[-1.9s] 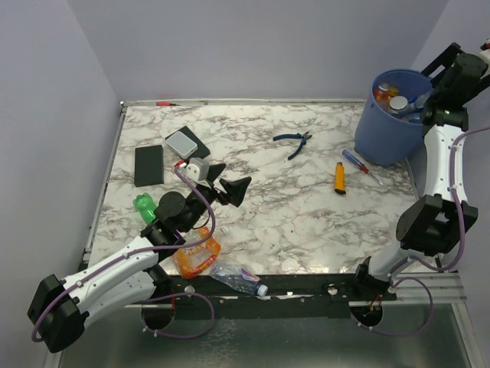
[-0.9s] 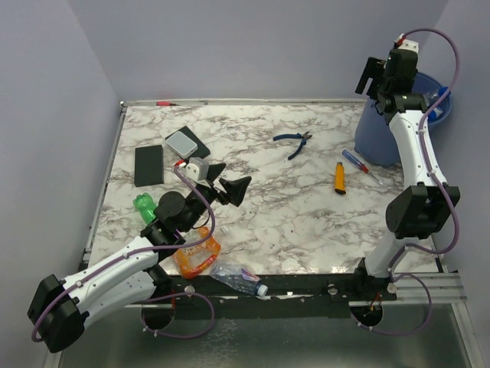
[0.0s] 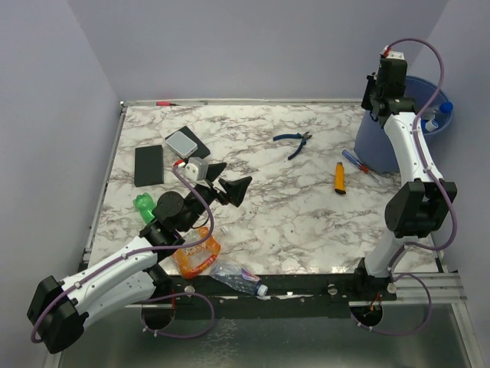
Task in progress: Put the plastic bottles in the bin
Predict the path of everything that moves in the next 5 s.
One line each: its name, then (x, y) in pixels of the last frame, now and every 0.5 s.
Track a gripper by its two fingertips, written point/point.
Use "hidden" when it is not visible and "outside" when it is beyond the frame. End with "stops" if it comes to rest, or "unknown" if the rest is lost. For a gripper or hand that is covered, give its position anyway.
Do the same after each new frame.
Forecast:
blue plastic bin: (400, 124) (379, 123) (349, 122) (326, 122) stops
blue-handled pliers: (294, 143) (294, 143) (287, 143) (279, 143) stops
blue and red screwdriver: (361, 166) (351, 173) (344, 172) (340, 172) stops
robot's left gripper: (228, 164)/(251, 176) (228, 164)/(252, 177) (228, 164)/(252, 177) (229, 164)/(252, 177) (228, 164)/(252, 177) (209, 163)/(239, 168) (213, 193)/(234, 210) (222, 204)/(239, 224) (221, 212)/(241, 230) (205, 200)/(235, 202) (177, 186)/(207, 178)
robot's right gripper: (367, 101)/(369, 101) (344, 100)/(345, 100) (308, 106)/(309, 106) (288, 116)/(289, 116) (279, 106)/(306, 99) (278, 160)/(296, 149) (276, 209)/(289, 200) (281, 215)/(294, 206) (284, 219)/(298, 210) (263, 258)/(276, 244) (236, 284)/(251, 264)

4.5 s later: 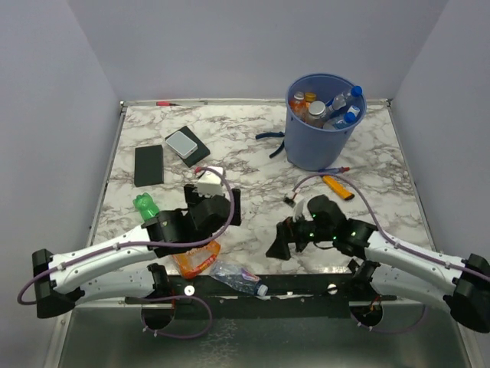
clear bottle with white cap: (238, 279) (238, 279) (245, 274) (267, 221) (285, 174) (292, 166) (291, 166) (284, 170) (276, 200) (275, 208) (273, 216)
robot's left gripper: (209, 201)/(239, 205) (179, 185)/(210, 178) (162, 189)/(191, 179) (185, 173)/(216, 169) (253, 146)/(274, 164) (282, 171)/(286, 198) (288, 183)/(288, 198) (280, 181)/(284, 194) (262, 188)/(263, 203) (259, 197)/(253, 204) (261, 199)/(255, 206)
robot's right gripper: (266, 254)/(279, 241) (236, 283)/(251, 262) (236, 277)/(244, 266) (257, 225)/(267, 219) (276, 177)/(283, 172) (281, 168)/(283, 163) (279, 170)/(280, 164) (282, 174)/(291, 159) (297, 181)/(318, 162) (270, 217)/(289, 197) (257, 226)/(270, 210)

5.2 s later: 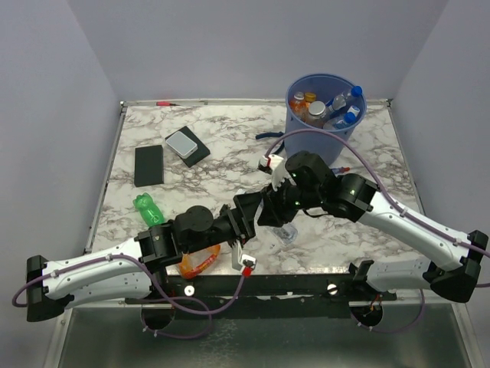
clear bottle with white cap: (273, 219) (312, 140) (350, 66) (344, 64) (331, 78) (330, 79) (329, 79) (330, 79) (331, 79) (333, 79) (334, 83)
robot's left gripper: (262, 195)/(254, 206) (240, 175)/(251, 199) (238, 178)/(255, 203) (235, 178)/(254, 203) (235, 179)/(254, 204) (236, 180)/(255, 205) stops
robot's right gripper: (260, 221)/(264, 215) (314, 127)/(326, 124) (347, 60)/(358, 62) (335, 56)/(345, 57) (320, 69)/(340, 69) (328, 62)/(339, 63) (329, 57)/(345, 58) (326, 70)/(335, 70) (328, 74)/(336, 74) (326, 81)/(333, 81) (321, 89)/(335, 87)

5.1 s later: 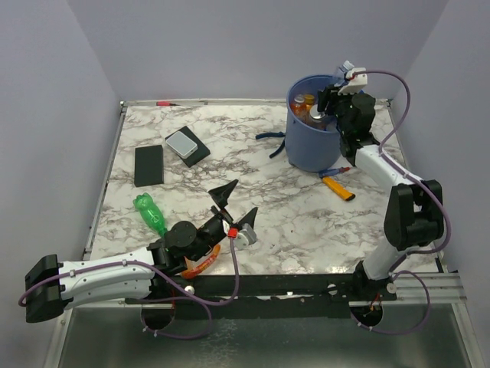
clear bottle with white cap: (335, 84) (337, 87) (340, 90) (340, 92) stops
green plastic bottle: (151, 214) (151, 214) (151, 214) (151, 214) (151, 214) (151, 214) (151, 214) (151, 214) (151, 214) (153, 198) (160, 178)
robot's left gripper: (240, 182)/(257, 207) (240, 182)/(257, 208) (240, 182)/(258, 208) (240, 182)/(258, 208) (242, 183)/(259, 209) (242, 184)/(259, 210) (210, 143)/(241, 154) (137, 175)/(162, 160) (132, 205)/(153, 189) (145, 218)/(161, 206) (158, 165)/(170, 154)
robot's right gripper: (319, 91)/(336, 90) (326, 70)/(348, 69) (359, 50)/(378, 60) (351, 67)/(363, 78) (352, 78)/(358, 84) (349, 70)/(363, 83) (341, 48)/(362, 58) (272, 157)/(289, 154) (261, 193)/(275, 187) (261, 192)/(275, 187) (263, 195)/(276, 186)

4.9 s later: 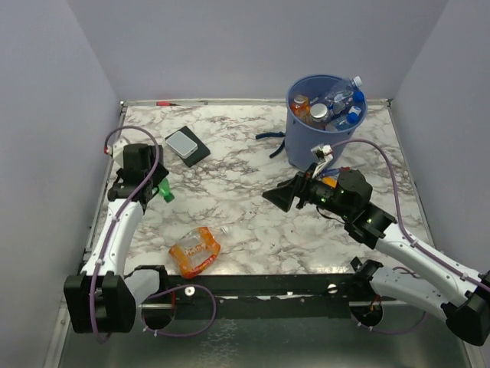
green plastic bottle: (155, 179) (191, 168) (227, 157) (242, 152) (274, 120) (326, 69) (325, 67) (313, 90) (302, 121) (324, 73) (324, 89)
robot's left gripper: (149, 181)/(162, 170) (245, 144)/(254, 142) (252, 142)/(257, 144) (250, 146)/(255, 148) (216, 135)/(232, 139) (188, 159)/(216, 156) (187, 160)/(214, 157) (190, 161)/(217, 158) (224, 133)/(247, 147) (191, 158)/(218, 162) (189, 160)/(216, 162)
robot's right gripper: (264, 194)/(276, 185) (257, 202)/(269, 187) (240, 188)/(258, 176) (239, 176)/(246, 171) (279, 140)/(287, 137) (326, 91)/(335, 91) (319, 91)/(327, 92) (303, 101)/(310, 102) (302, 155)/(306, 154) (312, 96)/(316, 101) (311, 99)/(314, 106)

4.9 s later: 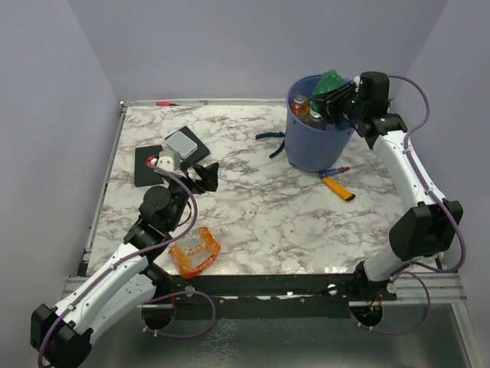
crushed orange-label bottle: (196, 251) (196, 251) (196, 251) (196, 251) (196, 251) (196, 251) (196, 251) (198, 253) (204, 236) (250, 215) (278, 225)
robot's left gripper: (190, 160)/(217, 162) (190, 161)/(217, 162) (190, 162)/(217, 163) (183, 174)/(212, 172) (171, 179)/(200, 175) (163, 180)/(191, 175) (164, 181)/(192, 176) (165, 181)/(193, 176) (159, 179)/(187, 173) (219, 138)/(244, 157) (258, 185)/(260, 214)
robot's right gripper: (312, 101)/(314, 107) (308, 88)/(314, 105) (322, 95)/(334, 108) (270, 190)/(282, 185) (240, 228)/(252, 231) (230, 223)/(243, 232) (220, 221)/(231, 230) (220, 232)/(224, 235) (231, 215)/(235, 216) (265, 184)/(273, 181) (291, 196)/(297, 189)

